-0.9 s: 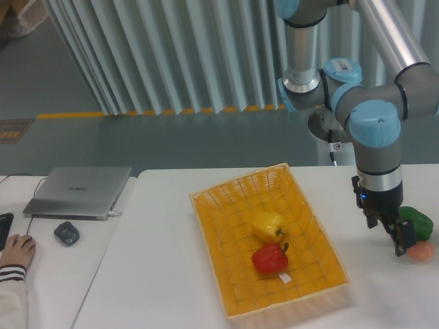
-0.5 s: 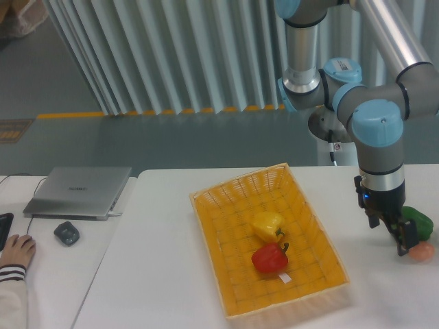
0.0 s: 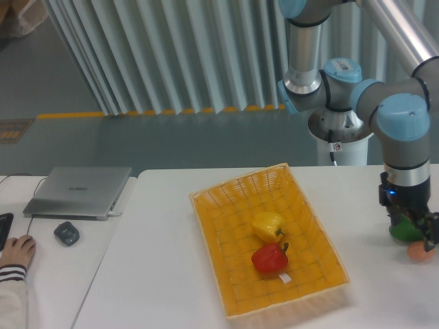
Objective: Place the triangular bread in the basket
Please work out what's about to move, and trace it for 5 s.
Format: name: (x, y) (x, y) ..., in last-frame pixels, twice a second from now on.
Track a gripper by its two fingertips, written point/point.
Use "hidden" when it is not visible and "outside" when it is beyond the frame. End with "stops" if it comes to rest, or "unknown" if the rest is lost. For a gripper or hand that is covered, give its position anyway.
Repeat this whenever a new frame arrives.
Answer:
gripper: (434, 248)/(401, 224) outside/(425, 225) outside outside outside outside outside outside outside outside outside

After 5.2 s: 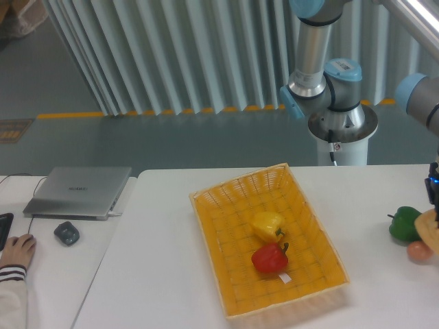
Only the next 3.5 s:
triangular bread: (434, 233) (387, 233) (340, 234) (307, 240) (295, 249) (294, 260) stops
red bell pepper: (270, 258) (270, 258) (270, 258) (270, 258) (267, 260) (256, 265) stops
gripper: outside (411, 222)/(406, 218) (343, 225)/(340, 222) (308, 234)/(305, 232) (303, 242)/(288, 232) (320, 245)/(291, 224) (346, 242)/(318, 220) (381, 244)/(358, 218)

